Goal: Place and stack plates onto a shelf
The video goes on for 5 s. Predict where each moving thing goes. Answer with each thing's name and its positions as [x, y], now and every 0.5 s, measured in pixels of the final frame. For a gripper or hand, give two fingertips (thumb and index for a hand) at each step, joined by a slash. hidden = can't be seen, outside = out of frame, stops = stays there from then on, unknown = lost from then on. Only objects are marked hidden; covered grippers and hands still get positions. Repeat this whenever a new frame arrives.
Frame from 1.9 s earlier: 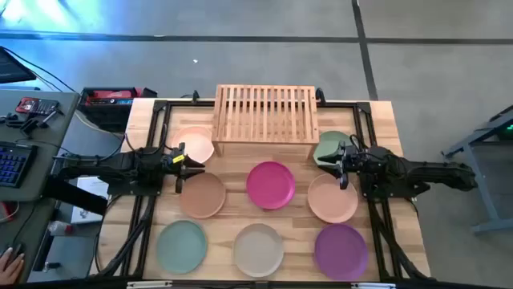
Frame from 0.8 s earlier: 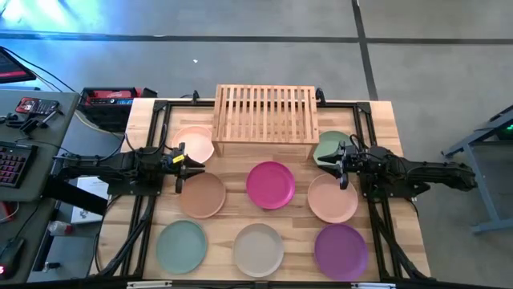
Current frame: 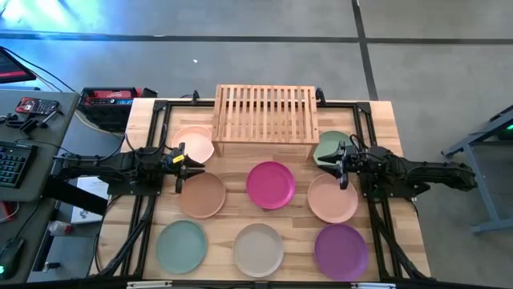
robot's left gripper: [205, 167]/[205, 171] [205, 167]/[205, 171] [205, 167]/[205, 171] [205, 166]/[205, 169] [206, 162]/[205, 164] [205, 158]/[204, 160] stops
robot's right gripper: [317, 166]/[317, 160] [317, 166]/[317, 160] [317, 166]/[317, 160] [317, 166]/[317, 160] [317, 165]/[317, 159] [319, 158]/[319, 153] [343, 136]/[342, 130] [339, 140]/[342, 136] [332, 165]/[336, 161] [327, 169]/[331, 165] [323, 170]/[327, 165]

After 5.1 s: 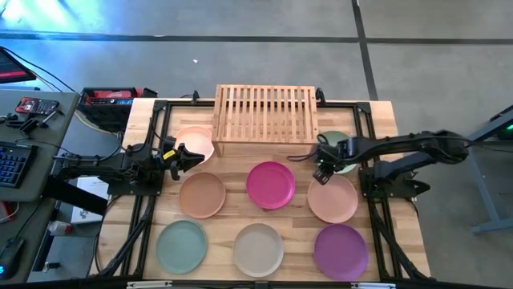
light green plate: [335, 152] [335, 152] [337, 152] [341, 153] [343, 152] [346, 147] [346, 122] [323, 94] [307, 97] [293, 108] [290, 111]
robot's right gripper: [322, 169]/[326, 165] [322, 170]/[326, 165] [324, 170]/[325, 169] [327, 170]/[327, 170] [325, 164]/[325, 164] [330, 158]/[330, 158] [331, 138]/[331, 138] [315, 113]/[315, 113] [300, 122]/[300, 122] [297, 130]/[297, 130] [296, 134]/[296, 134]

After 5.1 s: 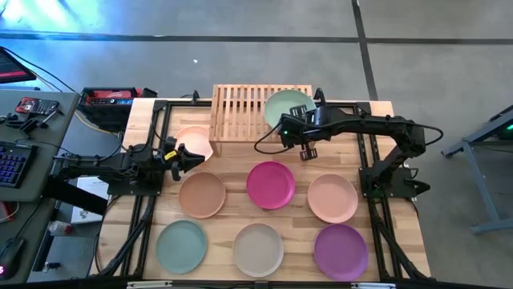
robot's left gripper: [205, 158]/[205, 160] [205, 159]/[205, 161] [205, 159]/[205, 161] [205, 159]/[205, 160] [202, 155]/[202, 156] [201, 154]/[201, 155] [216, 155]/[215, 159] [230, 153]/[230, 157] [241, 166]/[240, 170] [247, 180]/[245, 184] [250, 190]/[248, 193]
robot's right gripper: [296, 134]/[296, 134] [296, 135]/[296, 135] [295, 136]/[295, 134] [296, 137]/[295, 129] [291, 131]/[291, 123] [290, 124]/[291, 116] [289, 129]/[291, 121] [286, 133]/[289, 126] [284, 144]/[288, 138] stops

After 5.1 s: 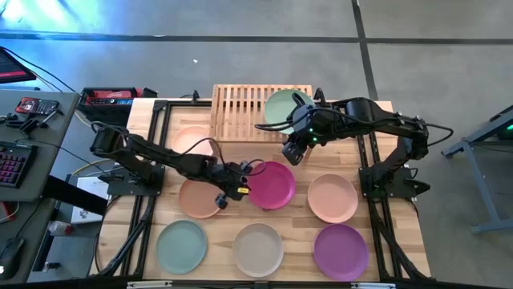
magenta plate: [270, 185] [270, 185] [270, 185] [270, 185] [270, 185] [270, 184] [268, 183] [265, 180] [257, 175] [253, 180] [255, 180]
robot's left gripper: [251, 191]/[249, 194] [250, 193]/[248, 196] [250, 193]/[248, 196] [251, 192]/[248, 195] [250, 193]/[248, 195] [250, 193]/[247, 196] [249, 193]/[249, 193] [247, 196]/[247, 196] [242, 193]/[242, 193] [235, 197]/[235, 197] [235, 198]/[235, 198]
robot's right gripper: [284, 144]/[289, 138] [284, 144]/[289, 138] [284, 144]/[289, 138] [284, 144]/[289, 138] [284, 144]/[289, 138] [284, 144]/[289, 138] [284, 144]/[289, 138] [284, 144]/[289, 138] [285, 160]/[291, 156] [286, 169]/[292, 166] [279, 175]/[285, 172]

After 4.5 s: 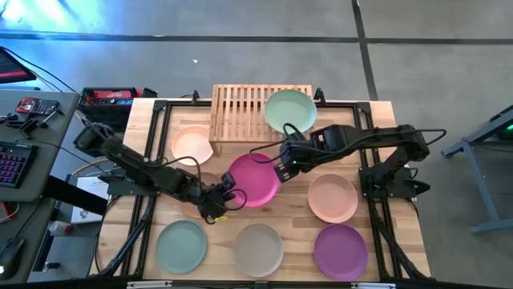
magenta plate: [253, 180] [255, 180] [256, 180] [257, 180] [258, 180] [260, 182] [270, 180] [278, 159] [284, 128] [288, 110] [292, 99]
hand on the right: outside outside outside outside [139, 32]/[144, 36] [106, 98]/[111, 101] [106, 105]/[112, 109] [106, 106]/[112, 109] [114, 90]/[120, 92] [118, 71]/[125, 73] [118, 57]/[126, 58]
robot's left gripper: [235, 197]/[235, 197] [235, 198]/[235, 198] [239, 195]/[239, 195] [239, 194]/[239, 195] [240, 193]/[239, 194] [240, 192]/[238, 195] [237, 190]/[235, 193] [232, 172]/[231, 176] [228, 156]/[228, 161] [227, 148]/[227, 153] [225, 139]/[226, 144]
robot's right gripper: [286, 169]/[292, 166] [279, 175]/[285, 172] [278, 176]/[284, 173] [281, 174]/[281, 174] [281, 174]/[282, 174] [283, 174]/[283, 174] [297, 173]/[297, 173] [301, 148]/[301, 148] [307, 122]/[307, 122] [313, 95]/[313, 95] [314, 94]/[314, 94]

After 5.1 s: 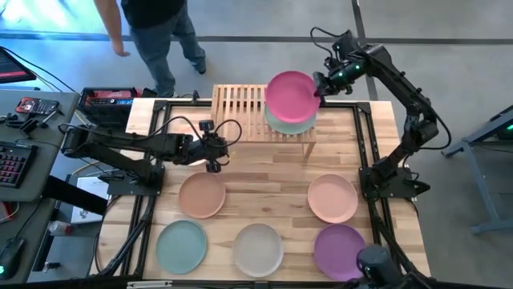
magenta plate: [293, 96] [292, 102] [292, 105] [292, 105] [292, 107] stops
hand on the right: [118, 54]/[126, 55] [112, 39]/[119, 42] [136, 23]/[142, 27] [204, 5]/[209, 7] outside outside outside outside outside outside outside
robot's left gripper: [225, 138]/[226, 142] [226, 136]/[226, 140] [226, 135]/[227, 139] [226, 135]/[227, 139] [227, 134]/[228, 138] [227, 134]/[228, 138] [228, 136]/[229, 140] [228, 136]/[229, 141] [227, 138]/[228, 142] [227, 157]/[228, 161] [227, 160]/[228, 164]
robot's right gripper: [315, 96]/[315, 96] [313, 102]/[313, 102] [313, 102]/[313, 102] [314, 101]/[314, 101] [310, 99]/[313, 98] [312, 98]/[316, 99] [310, 106]/[313, 106] [301, 118]/[305, 118] [294, 146]/[298, 145] [291, 193]/[296, 192] [298, 222]/[303, 221]

